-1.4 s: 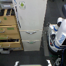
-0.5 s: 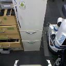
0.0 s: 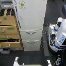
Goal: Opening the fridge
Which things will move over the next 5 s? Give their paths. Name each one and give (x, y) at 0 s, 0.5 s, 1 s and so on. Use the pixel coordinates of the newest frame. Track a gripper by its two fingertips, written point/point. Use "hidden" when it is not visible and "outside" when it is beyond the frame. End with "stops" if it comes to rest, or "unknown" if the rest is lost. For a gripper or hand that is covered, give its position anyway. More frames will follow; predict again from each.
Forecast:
robot's right gripper: (19, 58)/(23, 62) (20, 52)/(24, 56) (20, 48)/(24, 52) (19, 44)/(23, 47) (18, 39)/(22, 40) (17, 36)/(22, 37) (17, 32)/(22, 33) (18, 29)/(22, 30) (16, 23)/(21, 25) (15, 19)/(19, 20) (17, 20)/(20, 21)

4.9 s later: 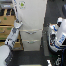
white fridge door: (30, 14) (30, 14) (30, 14) (30, 14) (30, 15) (29, 17) (32, 21) (42, 24) (48, 25) (52, 24) (55, 23)
robot's right gripper: (17, 20)/(20, 21) (17, 21)/(20, 22) (18, 21)/(19, 21) (18, 21)/(19, 21) (18, 23)/(19, 23) (18, 27)/(20, 27) (23, 38)/(23, 38) (23, 42)/(24, 45) (22, 37)/(25, 40) (36, 33)/(40, 37) (54, 34)/(59, 41)

